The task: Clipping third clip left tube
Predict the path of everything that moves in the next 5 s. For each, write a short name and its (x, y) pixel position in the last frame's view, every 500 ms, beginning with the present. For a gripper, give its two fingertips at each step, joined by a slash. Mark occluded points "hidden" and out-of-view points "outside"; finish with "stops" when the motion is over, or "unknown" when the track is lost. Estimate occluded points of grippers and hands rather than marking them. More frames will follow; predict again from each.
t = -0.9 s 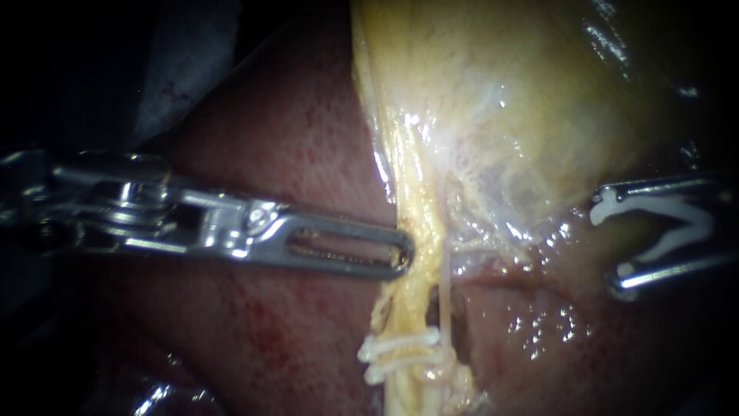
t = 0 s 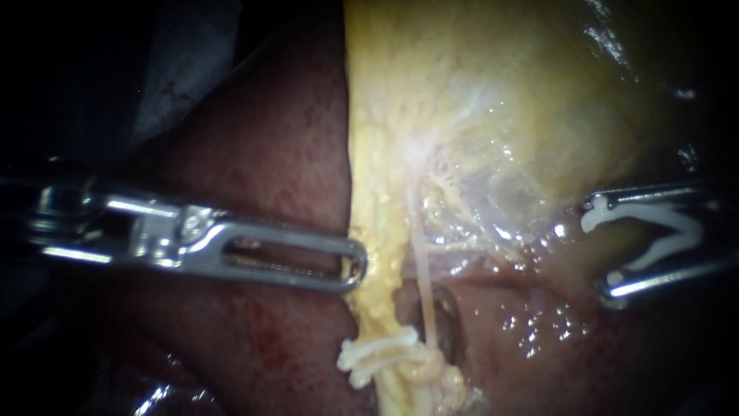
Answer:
white surgical clip: (644, 237) (590, 266) (520, 291) (450, 310) (407, 327) (380, 333) (368, 332) (365, 329) (363, 324) (361, 319) (359, 314)
right gripper: (585, 202)/(603, 298) (535, 229)/(546, 325) (471, 256)/(475, 345) (409, 276)/(403, 358) (366, 293)/(357, 375) (342, 300)/(332, 377) (332, 300)/(321, 374) (329, 296)/(317, 366) (330, 294)/(315, 353) (331, 295)/(313, 337) (331, 296)/(312, 325)

